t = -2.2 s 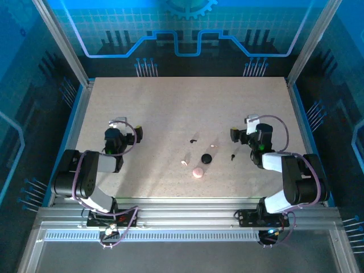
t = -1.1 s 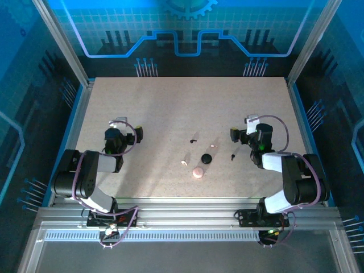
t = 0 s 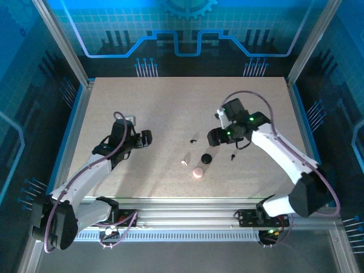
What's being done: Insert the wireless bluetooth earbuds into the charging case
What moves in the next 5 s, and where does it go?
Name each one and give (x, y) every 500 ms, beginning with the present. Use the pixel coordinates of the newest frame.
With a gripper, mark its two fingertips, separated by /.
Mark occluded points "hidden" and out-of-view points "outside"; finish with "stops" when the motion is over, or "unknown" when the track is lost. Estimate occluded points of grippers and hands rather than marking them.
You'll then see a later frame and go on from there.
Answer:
robot's left gripper: (130, 136)/(148, 134) (129, 145)/(147, 142) (129, 146)/(147, 143) (129, 147)/(147, 144) (130, 148)/(147, 145) (139, 145)/(153, 144) (156, 145)/(167, 151) (165, 148)/(174, 158) (170, 145)/(178, 155) (172, 144)/(180, 153) (175, 145)/(179, 149)
robot's right gripper: (212, 141)/(226, 137) (204, 158)/(216, 154) (201, 160)/(214, 156) (201, 160)/(212, 158) (203, 161)/(213, 158) (204, 154)/(214, 153) (198, 147)/(206, 147) (186, 139)/(193, 141) (177, 144)/(184, 147) (174, 146)/(180, 149) (174, 145)/(180, 148)

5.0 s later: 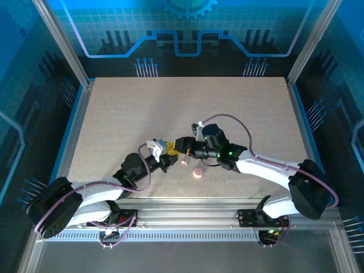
black round charging case: hidden hidden hidden (183, 153) (183, 154) (183, 155) (184, 158) (185, 163) (184, 163) (186, 161) (186, 158)
robot's left gripper: (175, 145)/(179, 149) (175, 146)/(177, 148) (178, 150)/(179, 153) (181, 153)/(182, 156) (181, 154)/(182, 157) (181, 153)/(182, 158) (178, 149)/(183, 164) (179, 156)/(182, 168) (181, 159)/(183, 167) (183, 160)/(184, 164) (184, 157)/(184, 160)
robot's right gripper: (174, 145)/(180, 148) (180, 142)/(191, 141) (197, 152)/(203, 140) (194, 164)/(195, 152) (188, 162)/(188, 153) (187, 158)/(187, 154) (192, 157)/(191, 153) (192, 164)/(192, 161) (190, 165)/(189, 161) (193, 164)/(192, 154) (191, 164)/(190, 154)

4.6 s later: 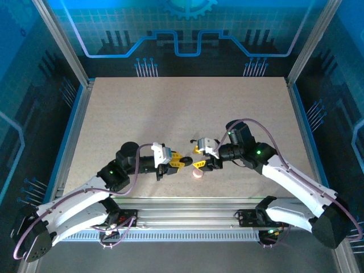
robot's left gripper: (183, 159)/(184, 163) (184, 156)/(184, 160) (183, 153)/(185, 165) (182, 157)/(184, 169) (183, 160)/(185, 171) (184, 164)/(185, 169) (185, 160)/(185, 164) (185, 161)/(186, 165) (184, 158)/(186, 171) stops
robot's right gripper: (194, 164)/(194, 153) (191, 164)/(190, 155) (191, 161)/(191, 157) (195, 163)/(194, 160) (193, 166)/(192, 163) (191, 166)/(191, 163) (195, 165)/(194, 156) (191, 163)/(190, 158) (194, 162)/(194, 159) (192, 167)/(191, 164) (190, 166)/(189, 164)

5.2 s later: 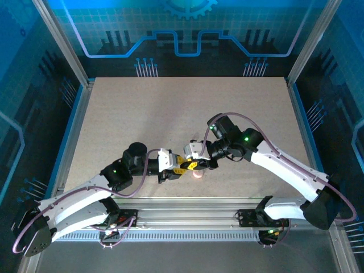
black round charging case: (186, 165) (187, 165) (186, 164) (186, 163) (187, 161) (187, 161) (186, 160) (186, 159) (183, 156) (177, 152) (169, 148)
robot's left gripper: (185, 163)/(186, 170) (186, 165)/(186, 169) (186, 164)/(186, 169) (185, 163)/(186, 167) (185, 163)/(185, 167) (185, 162)/(186, 166) (185, 162)/(186, 166) (185, 161)/(186, 165) (183, 159)/(184, 162) (174, 155)/(176, 157) (169, 151)/(171, 153)
robot's right gripper: (189, 166)/(189, 163) (189, 167)/(186, 156) (189, 166)/(186, 155) (189, 162)/(188, 151) (191, 153)/(191, 142) (197, 153)/(198, 141) (191, 160)/(191, 147) (190, 156)/(191, 143) (192, 153)/(194, 139) (201, 142)/(207, 134) (208, 139)/(216, 135)

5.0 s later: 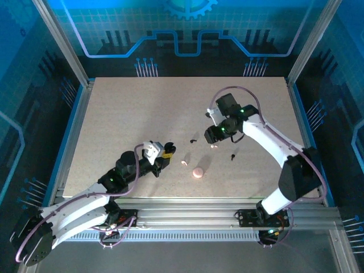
black round charging case: (169, 148) (158, 146) (153, 145) (153, 145) (152, 146) (161, 145) (169, 144) (176, 142) (182, 139) (185, 138) (186, 138)
black earbud: (193, 141) (193, 141) (193, 141) (193, 141) (193, 141) (192, 141) (190, 141) (187, 139) (184, 137) stops
robot's left gripper: (169, 151)/(171, 154) (154, 147)/(156, 148) (153, 148)/(155, 149) (152, 148)/(155, 150) (153, 149)/(155, 150) (158, 150)/(160, 152) (170, 149)/(172, 150) (182, 142)/(184, 145) (185, 141)/(186, 143) stops
robot's right gripper: (208, 139)/(217, 135) (198, 139)/(200, 131) (191, 140)/(190, 133) (192, 142)/(190, 136) (191, 141)/(191, 139) (191, 140)/(191, 138) (191, 139)/(191, 137) (192, 135)/(192, 134) (187, 133)/(187, 131) (185, 135)/(185, 134) (184, 135)/(184, 133)

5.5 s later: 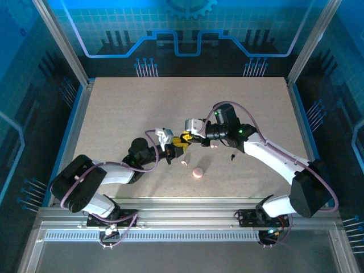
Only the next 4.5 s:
black round charging case: (186, 138) (186, 139) (186, 140) (187, 140) (185, 140) (181, 147) (178, 148) stops
robot's left gripper: (186, 142)/(187, 144) (187, 143)/(188, 145) (187, 143)/(188, 146) (187, 143)/(188, 145) (185, 143)/(186, 146) (180, 149)/(182, 152) (176, 151)/(178, 154) stops
robot's right gripper: (185, 136)/(185, 134) (185, 139)/(185, 136) (186, 141)/(185, 137) (186, 142)/(185, 137) (194, 135)/(196, 128) (207, 148)/(213, 145) (227, 153)/(234, 154) (232, 154)/(239, 155) stops

